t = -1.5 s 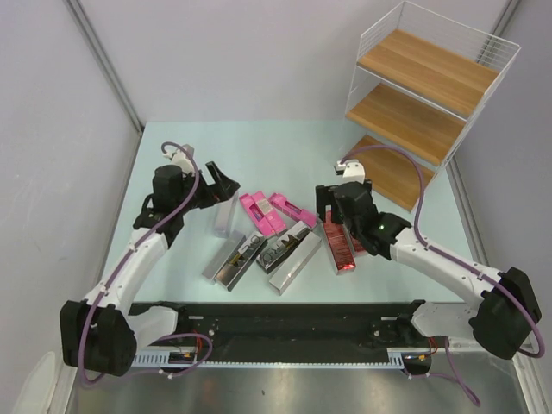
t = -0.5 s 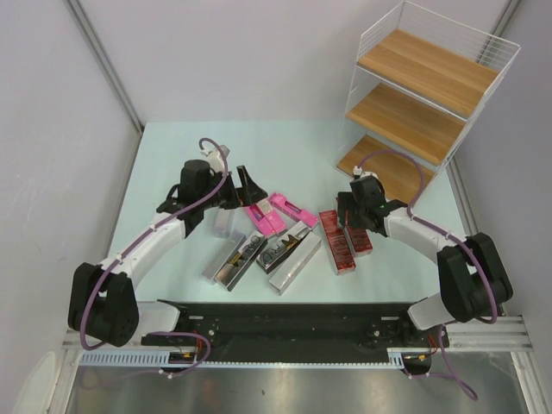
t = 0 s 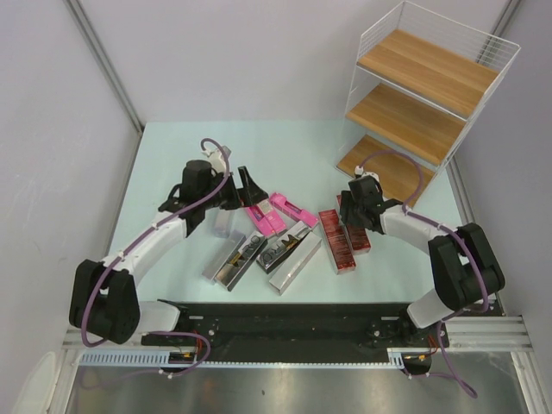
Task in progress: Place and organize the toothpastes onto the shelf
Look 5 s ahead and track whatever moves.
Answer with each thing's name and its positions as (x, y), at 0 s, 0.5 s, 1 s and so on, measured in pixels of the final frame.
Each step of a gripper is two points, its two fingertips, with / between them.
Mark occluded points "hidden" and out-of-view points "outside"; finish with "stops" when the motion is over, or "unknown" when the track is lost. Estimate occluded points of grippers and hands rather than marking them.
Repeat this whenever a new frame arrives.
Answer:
red toothpaste box: (353, 224) (362, 203) (371, 183) (379, 164) (373, 167) (367, 170) (361, 174) (359, 188) (360, 185) (376, 175) (381, 159)
robot's left gripper: (246, 198)/(267, 195) (250, 198)/(272, 195) (268, 186)/(288, 189) (351, 197)/(363, 213) (369, 194)/(377, 205) (368, 197)/(372, 203) (348, 204)/(347, 211) (341, 220)/(335, 224) (334, 193)/(322, 200) (308, 151)/(316, 155) (318, 172)/(329, 181)
robot's right gripper: (344, 220)/(363, 221) (348, 218)/(358, 219) (365, 178)/(375, 181) (376, 160)/(383, 164) (373, 162)/(381, 167) (367, 162)/(386, 171) (365, 171)/(389, 166) (345, 183)/(353, 173) (348, 181)/(352, 175) (369, 167)/(375, 163) (378, 146)/(384, 146)

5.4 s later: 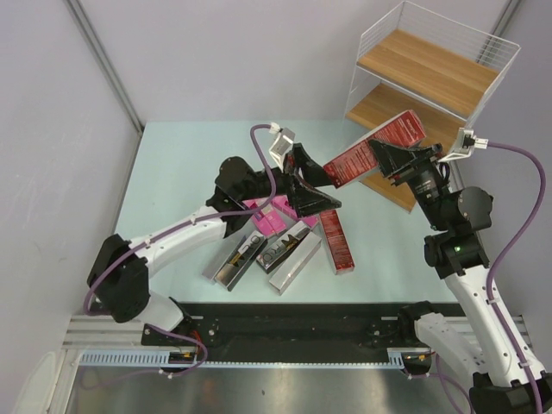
red toothpaste box: (374, 149) (375, 154) (370, 150) (361, 140) (366, 114) (380, 80) (386, 58) (381, 60) (380, 59) (381, 57) (383, 55)
robot's left gripper: (341, 181)/(341, 203) (345, 179)/(342, 198) (346, 181)/(343, 190) (326, 160)/(328, 165) (336, 136)/(340, 139) (363, 88)/(368, 89) (362, 83)/(367, 79) (358, 79)/(369, 69) (355, 83)/(366, 77) (352, 89)/(358, 86) (358, 74)/(362, 72)
robot's right gripper: (371, 139)/(376, 138) (372, 144)/(375, 142) (374, 149)/(383, 143) (382, 153)/(403, 160) (394, 180)/(421, 193) (398, 183)/(426, 195) (398, 186)/(426, 197) (397, 188)/(425, 200) (394, 191)/(423, 202) stops

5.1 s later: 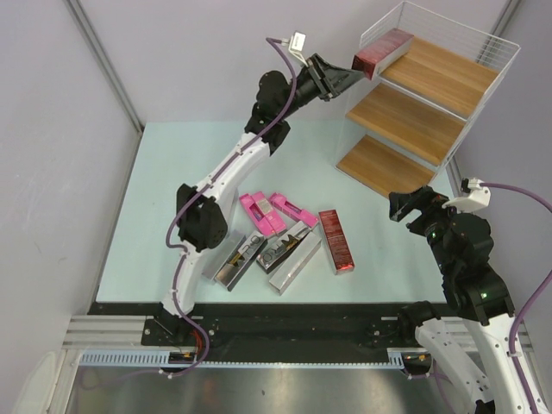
red toothpaste box: (336, 241) (336, 241) (336, 241) (336, 241) (336, 241) (336, 241) (336, 241) (336, 241) (337, 241) (348, 220) (368, 203)
robot's left gripper: (358, 74)/(362, 73) (364, 80)/(368, 78) (367, 83)/(375, 79) (343, 126)/(356, 122) (299, 141)/(322, 144) (262, 212)/(288, 213) (255, 213)/(281, 213) (257, 215)/(282, 216) (257, 217)/(283, 218) (266, 211)/(290, 217) (332, 222)/(349, 239)
robot's right gripper: (392, 193)/(420, 203) (392, 193)/(421, 203) (392, 194)/(421, 203) (385, 195)/(414, 204) (362, 206)/(390, 212) (338, 222)/(367, 223) (330, 229)/(357, 229) (323, 237)/(345, 236) (325, 238)/(342, 237) (334, 214)/(351, 215) (357, 195)/(374, 200)

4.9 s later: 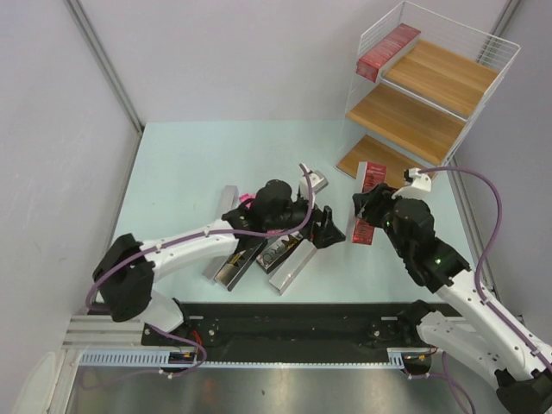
red toothpaste box: (367, 203) (371, 206) (369, 209) (371, 208) (378, 206) (355, 186) (354, 190) (350, 205) (346, 209) (356, 181) (367, 146)
robot's left gripper: (327, 219)/(345, 236) (355, 227)/(368, 244) (356, 221)/(370, 239) (365, 225)/(377, 239) (369, 229)/(373, 233) (346, 213)/(351, 217) (344, 215)/(339, 222) (335, 232)/(328, 236) (331, 204)/(315, 214) (303, 127)/(314, 138) (297, 151)/(311, 156)
robot's right gripper: (356, 195)/(373, 200) (362, 199)/(379, 203) (361, 200)/(377, 204) (360, 200)/(376, 204) (369, 198)/(384, 203) (375, 192)/(401, 198) (349, 201)/(375, 185) (334, 208)/(348, 185) (337, 200)/(342, 190) (346, 169)/(353, 164) (376, 123)/(383, 124)

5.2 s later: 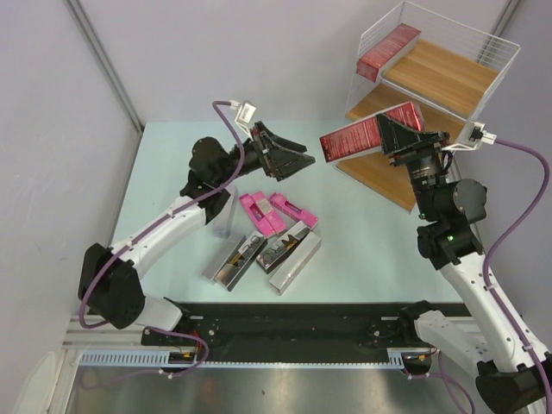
red toothpaste box: (372, 133) (367, 128) (368, 129) (368, 131) (363, 140) (350, 141) (362, 134) (397, 105) (420, 82) (411, 58) (412, 60)
robot's left gripper: (307, 148)/(314, 158) (331, 151)/(329, 162) (335, 143)/(326, 156) (336, 148)/(331, 153) (326, 140)/(326, 144) (317, 138)/(321, 138) (325, 131)/(329, 130) (359, 103)/(362, 103) (386, 95)/(392, 90) (380, 77)/(388, 70) (380, 77)/(389, 70)
robot's right gripper: (381, 113)/(386, 115) (378, 108)/(382, 109) (381, 110)/(384, 111) (381, 111)/(385, 111) (377, 126)/(397, 133) (399, 162)/(425, 170) (397, 190)/(425, 200) (391, 203)/(418, 213) (395, 212)/(422, 222) (396, 215)/(423, 225) (403, 163)/(432, 172)

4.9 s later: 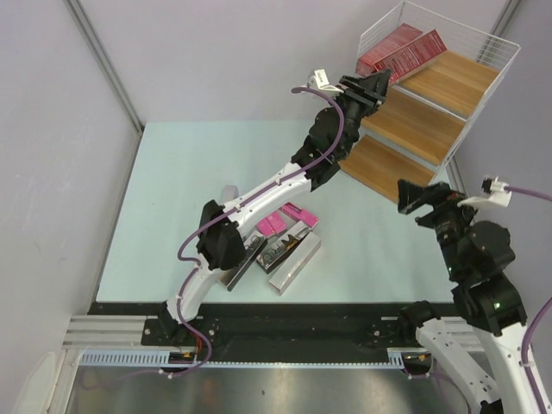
red toothpaste box: (411, 58) (415, 66) (417, 66) (410, 68) (410, 71) (408, 70) (414, 65) (418, 62) stops
robot's left gripper: (380, 77)/(388, 70) (385, 82)/(395, 76) (386, 83)/(396, 78) (383, 98)/(404, 89) (372, 118)/(398, 115) (326, 134)/(353, 135) (291, 159)/(318, 159) (291, 164)/(318, 165) (277, 165)/(304, 166) (270, 188)/(296, 192) (275, 214)/(300, 221)
robot's right gripper: (401, 180)/(429, 189) (404, 118)/(437, 126) (424, 92)/(450, 106) (414, 85)/(434, 98) (409, 83)/(426, 93) (372, 90)/(380, 91) (359, 101)/(368, 103) (373, 90)/(382, 92) (348, 129)/(359, 129) (322, 195)/(344, 194) (327, 231)/(352, 231)

